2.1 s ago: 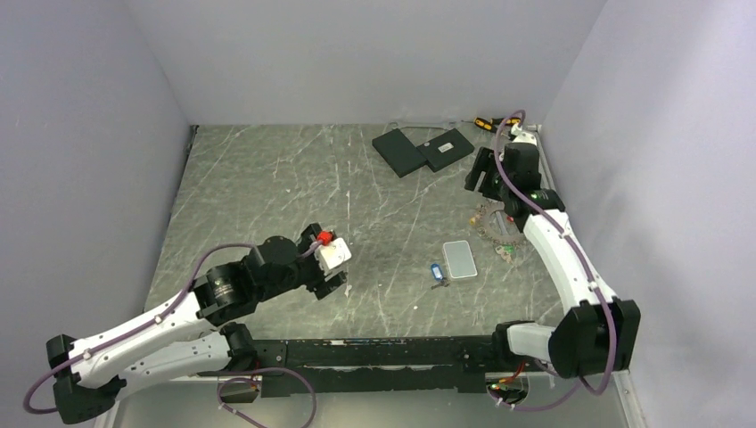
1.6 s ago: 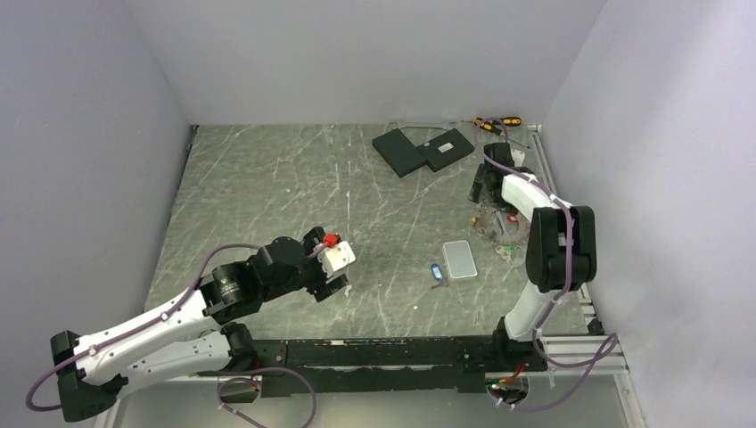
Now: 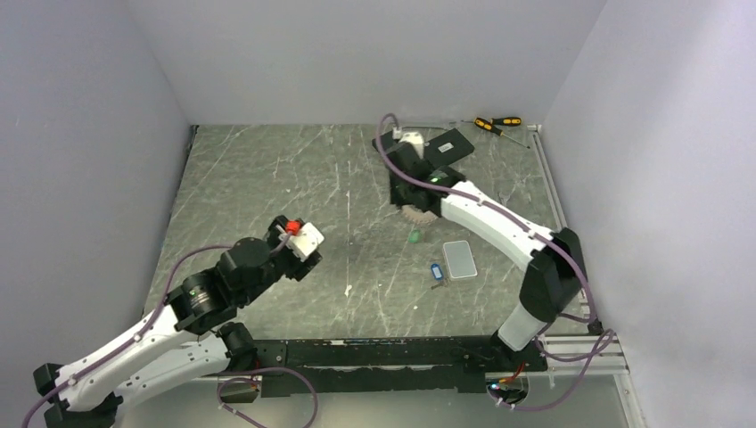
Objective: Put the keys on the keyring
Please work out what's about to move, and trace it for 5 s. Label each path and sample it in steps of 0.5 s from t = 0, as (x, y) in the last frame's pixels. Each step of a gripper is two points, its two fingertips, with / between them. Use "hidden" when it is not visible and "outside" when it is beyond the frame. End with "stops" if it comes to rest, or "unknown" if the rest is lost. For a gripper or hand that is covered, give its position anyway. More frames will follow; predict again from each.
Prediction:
large metal keyring with tagged keys: (418, 208) (376, 248) (377, 247) (373, 245) (372, 244) (358, 251) (350, 253) stops
robot's left gripper: (299, 226)/(318, 246) (278, 218)/(301, 234) (278, 217)/(300, 233) (280, 217)/(302, 234) (280, 216)/(302, 232) (281, 216)/(301, 231) (281, 216)/(301, 231) (274, 214)/(295, 228) (270, 213)/(292, 227) (272, 215)/(299, 234) (304, 216)/(317, 238)
robot's right gripper: (396, 194)/(403, 193) (349, 243)/(355, 241) (349, 247)/(356, 244) (349, 245)/(354, 242) (347, 246)/(353, 243) (329, 264)/(341, 257) (331, 258)/(351, 246) (334, 232)/(348, 224) (328, 233)/(339, 226) (354, 226)/(368, 218) (387, 238)/(404, 231)

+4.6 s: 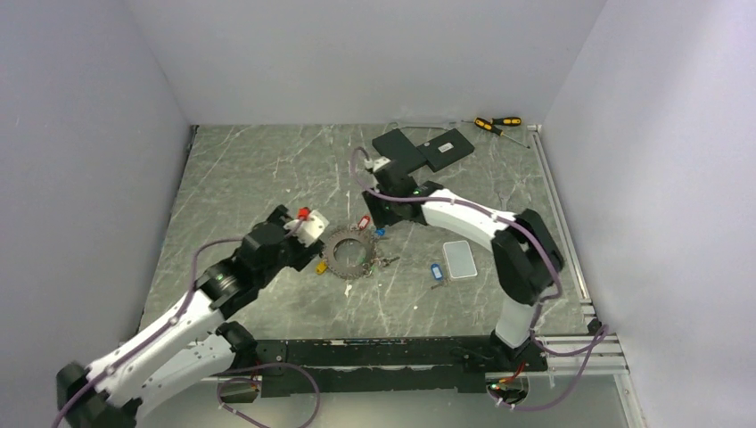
robot's left gripper: (286, 219)/(309, 240) (308, 219)/(319, 241) (310, 228)/(316, 245) (314, 237)/(319, 252) (318, 240)/(321, 252) (317, 236)/(320, 250) (318, 232)/(321, 248) (322, 237)/(324, 251) (320, 235)/(322, 249) (322, 232)/(324, 245) (325, 238)/(326, 246)
robot's right gripper: (374, 223)/(389, 216) (389, 238)/(406, 231) (393, 242)/(409, 234) (391, 241)/(408, 233) (390, 243)/(406, 234) (388, 244)/(404, 236) stops

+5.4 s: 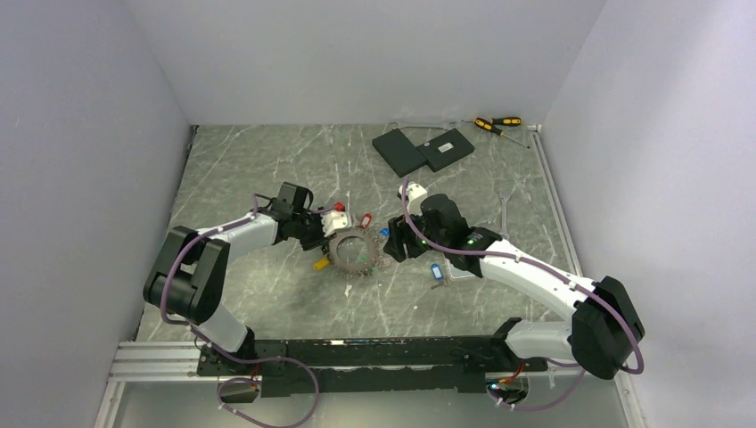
large metal keyring with tagged keys: (354, 251) (356, 251) (357, 251) (358, 250) (357, 249) (353, 246) (348, 254) (341, 263) (345, 270) (340, 293) (337, 305)
robot's left gripper: (327, 235)/(329, 243) (329, 239)/(329, 239) (328, 239)/(329, 244) (332, 242)/(332, 242) (333, 236)/(333, 236) (334, 228)/(334, 228) (334, 228)/(334, 228) (334, 242)/(334, 242) (339, 249)/(339, 249) (334, 278)/(334, 278) (331, 294)/(331, 294)
robot's right gripper: (385, 248)/(400, 239) (385, 250)/(400, 241) (386, 250)/(401, 241) (386, 250)/(401, 241) (386, 250)/(401, 241) (383, 247)/(397, 237) (369, 255)/(377, 238) (357, 258)/(362, 237) (343, 247)/(349, 227) (356, 251)/(366, 236) (353, 265)/(359, 250)

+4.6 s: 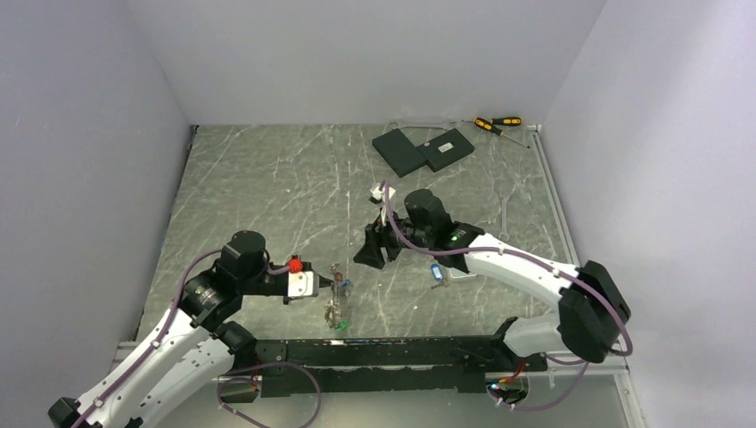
large metal keyring with tagged keys: (338, 298) (337, 307) (337, 304) (335, 302) (333, 297) (335, 289) (350, 272) (360, 255) (361, 254) (364, 265) (360, 267)
robot's left gripper: (333, 283)/(333, 283) (330, 295)/(330, 295) (331, 293)/(331, 293) (332, 291)/(332, 291) (326, 284)/(326, 284) (320, 269)/(319, 283) (327, 266)/(325, 294) (343, 250)/(345, 271) (355, 254)/(355, 255) (352, 264)/(352, 264) (353, 267)/(353, 267)
robot's right gripper: (354, 258)/(364, 244) (355, 275)/(359, 258) (348, 286)/(342, 257) (335, 294)/(323, 268) (333, 289)/(331, 286) (346, 280)/(345, 277) (365, 259)/(365, 256) (366, 256)/(366, 252) (368, 256)/(369, 246) (376, 267)/(383, 231) (373, 273)/(374, 255)

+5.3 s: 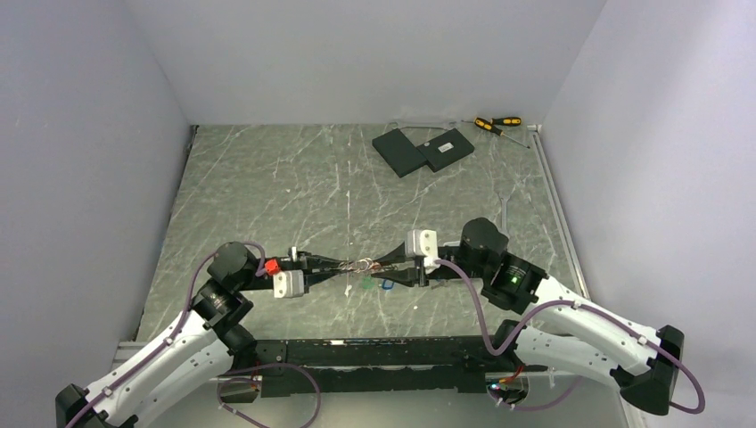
large metal keyring with tagged keys: (359, 267) (361, 266) (361, 265) (359, 266) (359, 273) (355, 240) (352, 240) (350, 243) (351, 249) (353, 256) (358, 270)
robot's left gripper: (353, 266)/(353, 266) (353, 263)/(353, 264) (352, 263)/(352, 264) (353, 265)/(353, 265) (351, 270)/(351, 270) (347, 238)/(347, 238) (343, 236)/(343, 237) (343, 238)/(343, 238) (341, 250)/(341, 250) (345, 253)/(345, 254) (337, 248)/(341, 265)
robot's right gripper: (371, 273)/(371, 263) (370, 275)/(369, 259) (374, 270)/(375, 254) (372, 272)/(372, 252) (386, 259)/(389, 233) (381, 261)/(388, 233) (371, 238)/(382, 213) (365, 235)/(373, 215) (361, 243)/(363, 233) (365, 248)/(367, 238) (363, 255)/(364, 245)

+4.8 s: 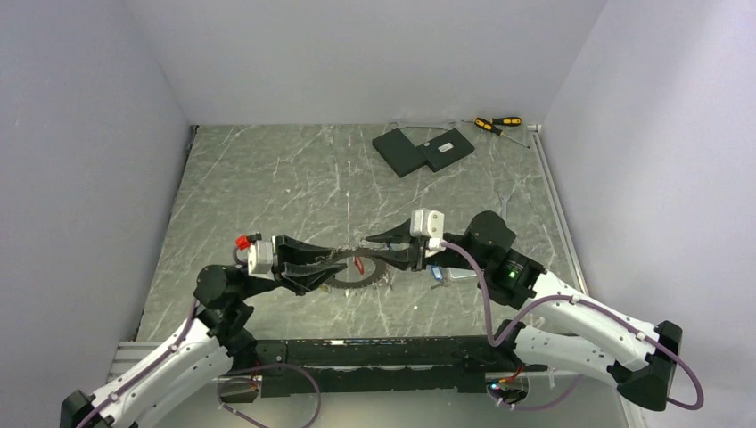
large metal keyring with tagged keys: (356, 268) (363, 272) (370, 272) (379, 258) (382, 259) (374, 263) (362, 266) (355, 274) (351, 279) (353, 284) (355, 288)
robot's left gripper: (343, 251)/(346, 263) (333, 243)/(338, 262) (355, 244)/(359, 262) (353, 232)/(360, 264) (365, 240)/(368, 265) (378, 253)/(378, 259) (365, 253)/(365, 260) (359, 261)/(360, 268) (354, 267)/(353, 273) (351, 272)/(350, 278) (353, 273)/(352, 280)
robot's right gripper: (364, 250)/(365, 240) (363, 256)/(364, 246) (364, 253)/(365, 243) (364, 249)/(366, 240) (363, 248)/(365, 239) (364, 247)/(366, 238) (384, 244)/(392, 221) (372, 261)/(374, 244) (360, 262)/(360, 251) (362, 265)/(362, 255) (359, 276)/(357, 266)

